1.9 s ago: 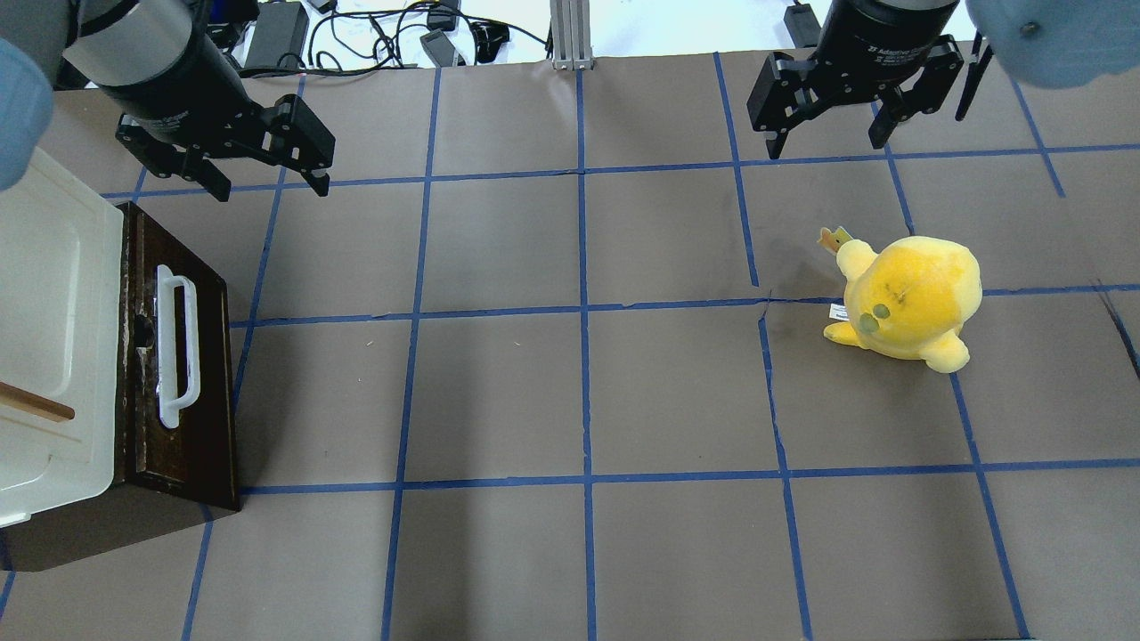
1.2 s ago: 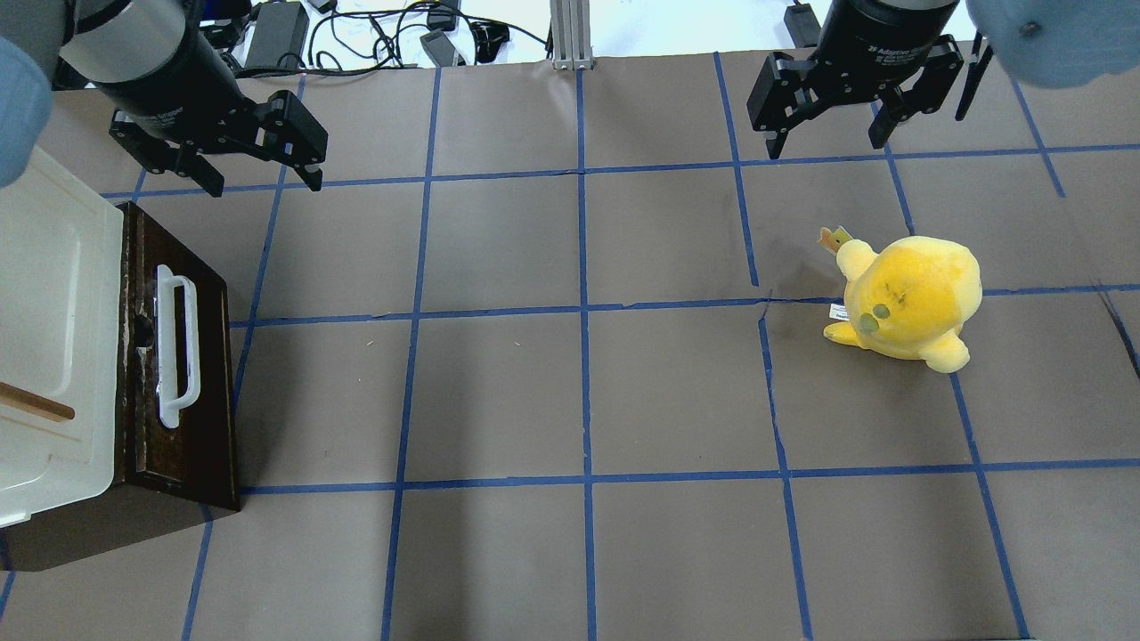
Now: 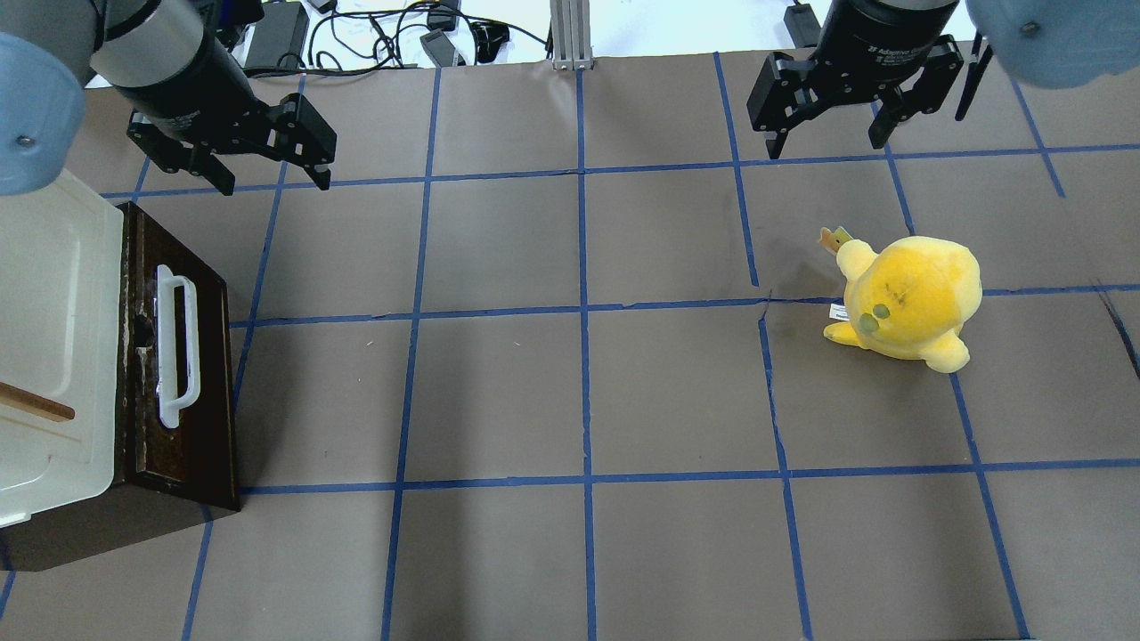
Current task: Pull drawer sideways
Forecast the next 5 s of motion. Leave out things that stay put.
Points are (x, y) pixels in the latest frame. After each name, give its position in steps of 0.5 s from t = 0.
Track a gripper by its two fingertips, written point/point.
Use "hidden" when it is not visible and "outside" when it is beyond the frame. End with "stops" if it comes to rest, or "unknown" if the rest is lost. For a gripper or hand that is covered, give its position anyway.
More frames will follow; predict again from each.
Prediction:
robot's left gripper: (237, 189)/(325, 183) (234, 205)/(321, 199) (227, 223)/(313, 220) (218, 251)/(301, 255) (212, 271)/(291, 273) (192, 284)/(268, 286) (185, 297)/(246, 299) (174, 307)/(236, 309) (182, 313)/(228, 314) (179, 319)/(223, 321) (179, 322)/(221, 324)

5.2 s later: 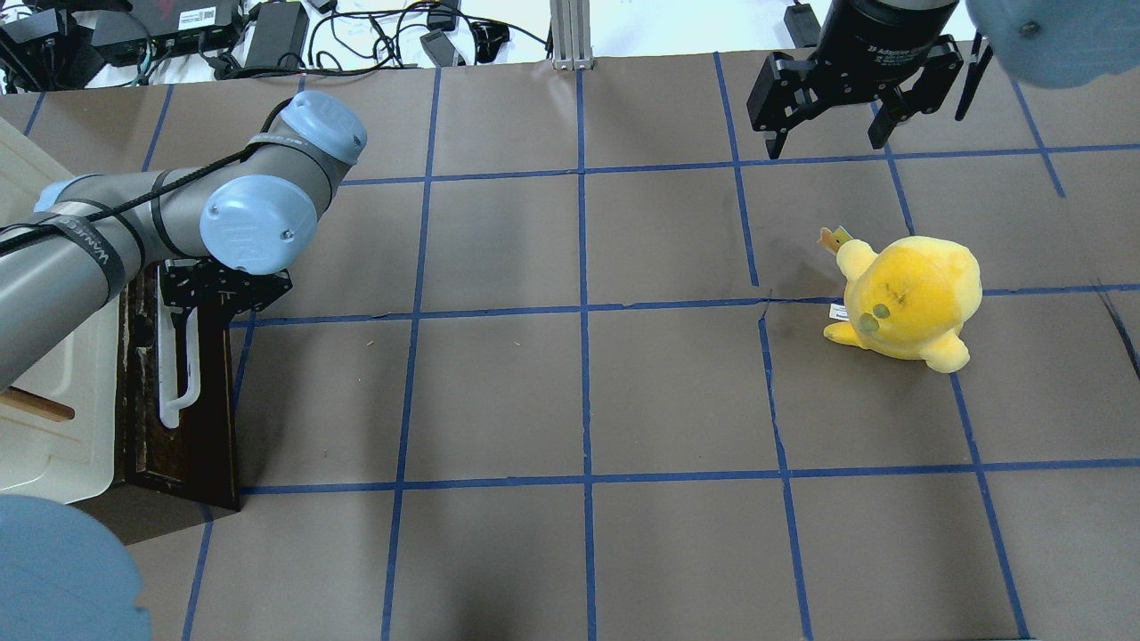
brown wooden drawer with white handle: (107, 356) (107, 356) (107, 356) (107, 356) (108, 355) (110, 353) (112, 352) (116, 351) (120, 351) (126, 350) (133, 350)
robot's left gripper: (178, 323)/(218, 325) (179, 326)/(216, 327) (177, 330)/(212, 331) (178, 331)/(206, 332) (184, 332)/(198, 332) (183, 328)/(197, 329) (185, 325)/(199, 326) (189, 325)/(204, 325) (194, 325)/(208, 325) (201, 324)/(215, 324) (217, 315)/(231, 316)

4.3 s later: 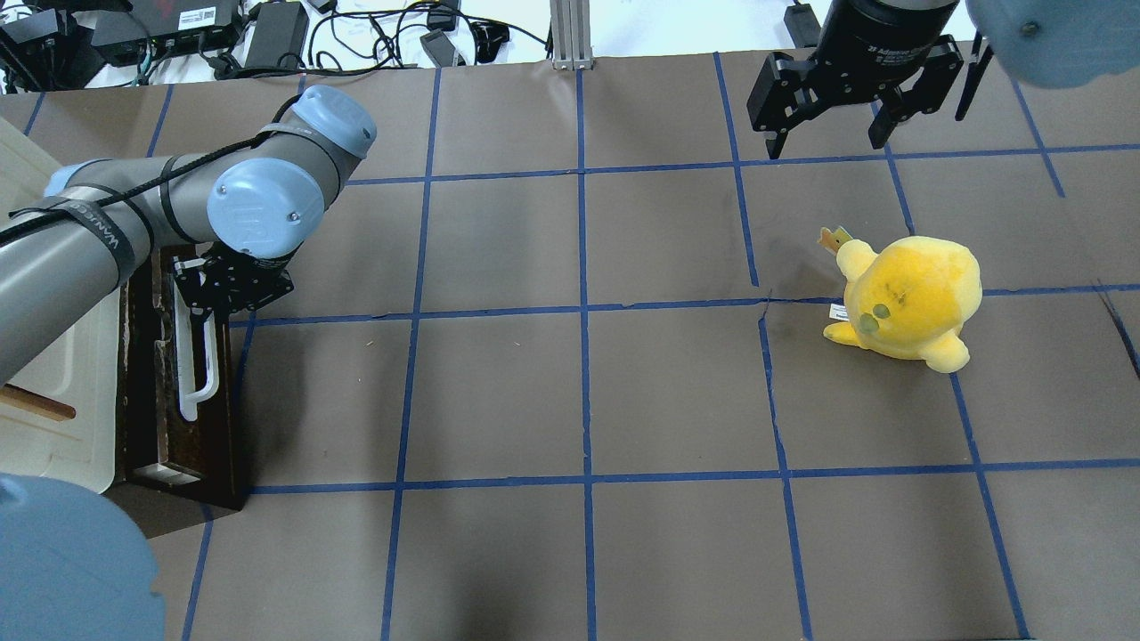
brown wooden drawer with white handle: (123, 351) (130, 350) (137, 350) (144, 349) (143, 350) (146, 350) (156, 349) (164, 349) (170, 349) stops
robot's left gripper: (197, 325)/(211, 326) (210, 319)/(223, 319) (221, 314)/(235, 315) (222, 315)/(235, 316) (219, 316)/(233, 317) (223, 317)/(236, 317) (235, 314)/(249, 315) (246, 311)/(259, 311) (250, 310)/(263, 311) stops

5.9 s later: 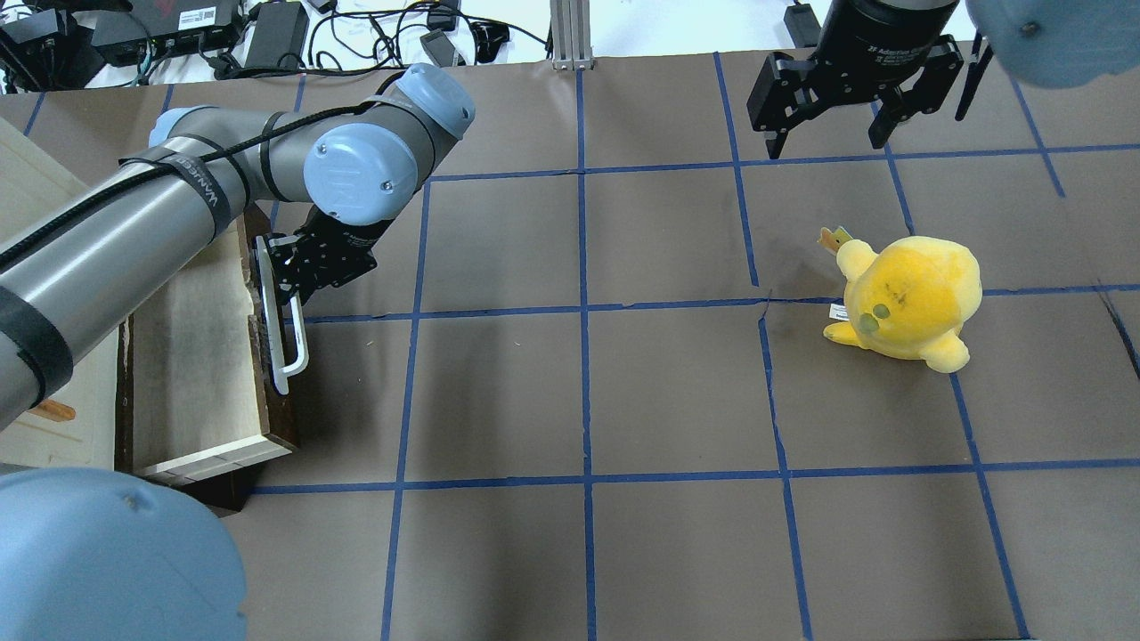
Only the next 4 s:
robot's left gripper: (282, 300)/(295, 301) (291, 297)/(303, 298) (282, 274)/(340, 275) (289, 201)/(374, 203) (280, 147)/(372, 139) (243, 146)/(332, 143) (201, 156)/(290, 157) (204, 177)/(289, 174) (203, 177)/(289, 173)

